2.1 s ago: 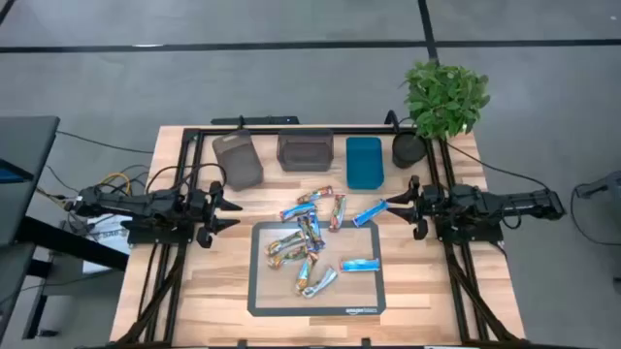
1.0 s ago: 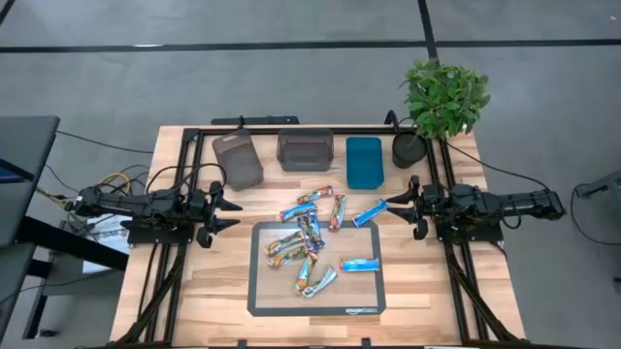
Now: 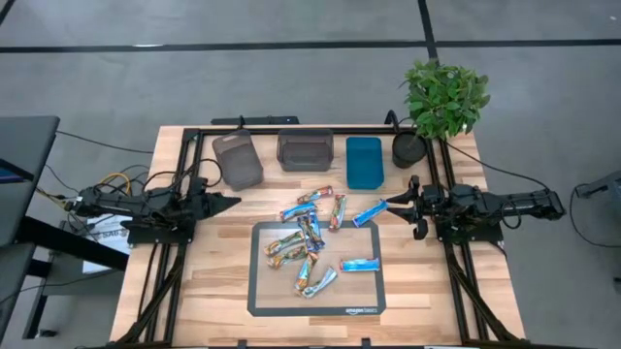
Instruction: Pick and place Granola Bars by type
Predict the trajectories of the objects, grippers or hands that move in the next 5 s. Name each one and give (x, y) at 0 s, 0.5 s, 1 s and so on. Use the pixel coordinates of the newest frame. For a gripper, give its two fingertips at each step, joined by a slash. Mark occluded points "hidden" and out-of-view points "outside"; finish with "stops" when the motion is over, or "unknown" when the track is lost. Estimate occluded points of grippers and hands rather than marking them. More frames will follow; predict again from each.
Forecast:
blue and silver granola bar: (298, 210) (298, 210) (298, 210) (298, 210) (298, 210) (293, 207) (271, 191) (248, 175) stops
robot's left gripper: (242, 200)/(239, 201) (256, 200)/(256, 204) (287, 215)/(293, 222) (289, 208)/(293, 217) (288, 209)/(292, 217) (281, 199)/(283, 200) (232, 161)/(234, 162) (227, 152)/(234, 155) (241, 152)/(251, 157) (298, 176)/(302, 186) (313, 183)/(316, 193)
robot's right gripper: (386, 209)/(386, 201) (391, 193)/(390, 188) (397, 191)/(394, 187) (381, 198)/(382, 192) (372, 210)/(373, 203) (369, 209)/(369, 201) (353, 175)/(356, 167) (346, 158)/(350, 150) (348, 159)/(352, 152) (353, 177)/(354, 169) (353, 186)/(354, 178)

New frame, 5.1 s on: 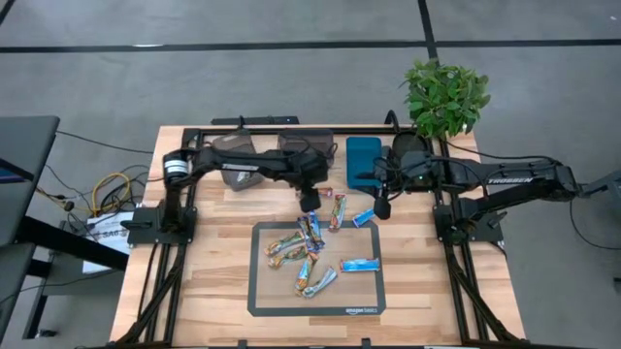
red and brown granola bar: (314, 194) (314, 193) (313, 192) hidden (245, 156) (242, 164) stops
robot's left gripper: (314, 185)/(317, 195) (309, 191)/(311, 199) (305, 187)/(306, 189) (247, 157)/(248, 158) (231, 157)/(233, 158) (233, 163)/(243, 169) (308, 176)/(315, 183) (298, 164)/(300, 174) (259, 170)/(259, 177) stops
robot's right gripper: (353, 187)/(354, 179) (353, 187)/(354, 178) (353, 181)/(355, 173) (354, 173)/(357, 165) (349, 179)/(351, 170) (349, 179)/(351, 170) (356, 185)/(358, 179) (345, 211)/(350, 208) (331, 212)/(337, 211) (307, 213)/(311, 211) (331, 200)/(337, 200)

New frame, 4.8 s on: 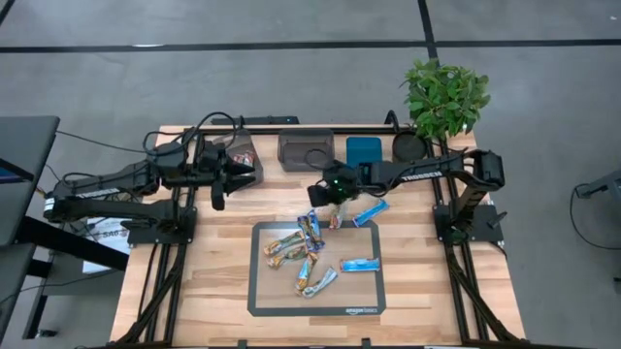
red and silver granola bar: (338, 212) (338, 212) (333, 211) (329, 209) (310, 194) (285, 169) (275, 159) (275, 159) (271, 160) (258, 160) (245, 158)
robot's left gripper: (255, 170)/(256, 177) (255, 170)/(256, 178) (255, 172)/(256, 179) (255, 170)/(256, 178) (252, 167)/(254, 173) (258, 159)/(262, 165) (271, 153)/(275, 159) (271, 153)/(272, 154) (271, 153)/(271, 153) (259, 155)/(259, 155) (238, 144)/(238, 144)
robot's right gripper: (315, 201)/(321, 200) (339, 209)/(346, 208) (333, 211)/(345, 210) (327, 208)/(331, 208) (294, 185)/(296, 184) (275, 167)/(276, 166) (273, 170)/(274, 169) (273, 171)/(274, 170) (273, 170)/(275, 166) (276, 169)/(283, 157) (279, 167)/(286, 156)

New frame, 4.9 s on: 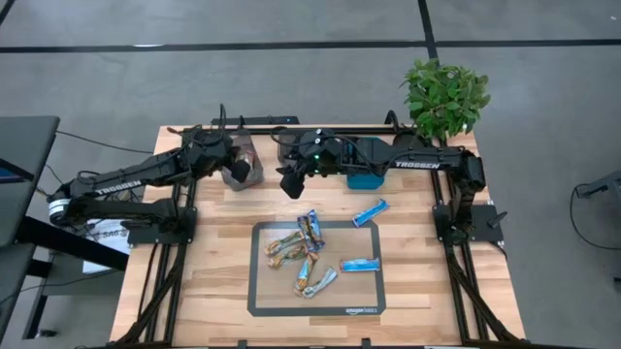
light blue granola bar with red ends: (360, 265) (360, 265) (360, 265) (360, 265) (360, 265) hidden hidden hidden (307, 181) stops
robot's left gripper: (240, 147)/(240, 147) (232, 141)/(238, 145) (256, 150)/(262, 157) (265, 172)/(266, 181) (265, 175)/(267, 183) (265, 176)/(266, 184) (265, 172)/(267, 180) (290, 165)/(291, 173) (301, 162)/(301, 169) (299, 160)/(299, 161) (299, 160)/(299, 160)
robot's right gripper: (279, 169)/(285, 158) (283, 164)/(290, 154) (331, 192)/(336, 180) (373, 256)/(372, 244) (363, 273)/(361, 262) (355, 262)/(355, 257) (327, 231)/(327, 229) (302, 179)/(303, 178) (299, 178)/(300, 177) (299, 175)/(299, 174) (299, 171)/(299, 168)

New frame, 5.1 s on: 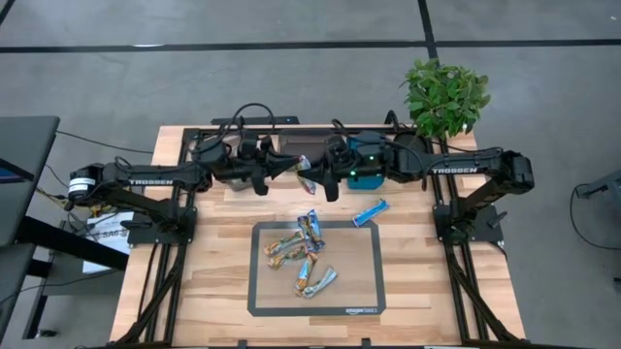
light blue granola bar with red ends: (306, 175) (281, 161) (237, 148) (239, 152) stops
bright blue granola bar: (370, 212) (370, 212) (370, 212) (370, 212) (370, 212) (370, 212) (370, 212) (366, 201) (359, 183) (353, 168) hidden
robot's left gripper: (299, 160)/(299, 160) (287, 151)/(287, 151) (229, 138)/(229, 138) (229, 139)/(232, 141) (235, 137)/(242, 140) (264, 162)/(264, 168) (266, 177)/(266, 183) (265, 189)/(265, 194) (265, 188)/(265, 193) (263, 166)/(265, 171) (270, 172)/(272, 178)
robot's right gripper: (299, 171)/(300, 167) (301, 171)/(306, 160) (303, 173)/(309, 162) (304, 171)/(310, 160) (324, 183)/(329, 170) (385, 215)/(383, 198) (372, 223)/(367, 209) (369, 219)/(365, 207) (354, 218)/(354, 217) (360, 172)/(360, 171) (364, 167)/(368, 165)

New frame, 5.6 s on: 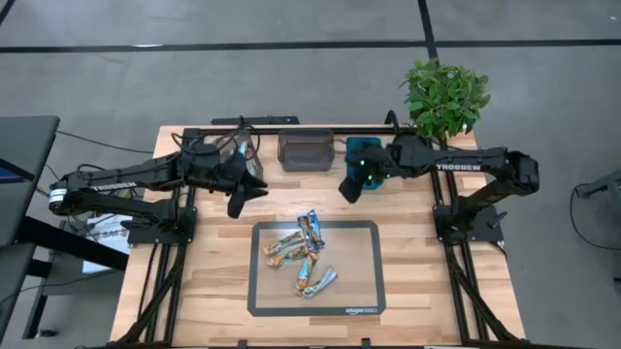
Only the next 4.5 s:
dark blue granola bar: (315, 230) hidden hidden hidden hidden hidden hidden (363, 151) (367, 156) hidden
robot's left gripper: (268, 187)/(268, 193) (261, 199)/(262, 205) (256, 207)/(256, 213) (254, 208)/(255, 214) (254, 208)/(255, 214) (255, 207)/(255, 214) (265, 179)/(267, 186) (259, 158)/(263, 164) (261, 163)/(265, 169) (260, 198)/(260, 204)
robot's right gripper: (341, 185)/(349, 176) (334, 216)/(338, 207) (319, 238)/(323, 228) (314, 238)/(318, 229) (315, 232)/(316, 229) (315, 220)/(315, 220) (340, 158)/(340, 158) (362, 152)/(362, 152) (353, 155)/(361, 149) (325, 203)/(332, 193)

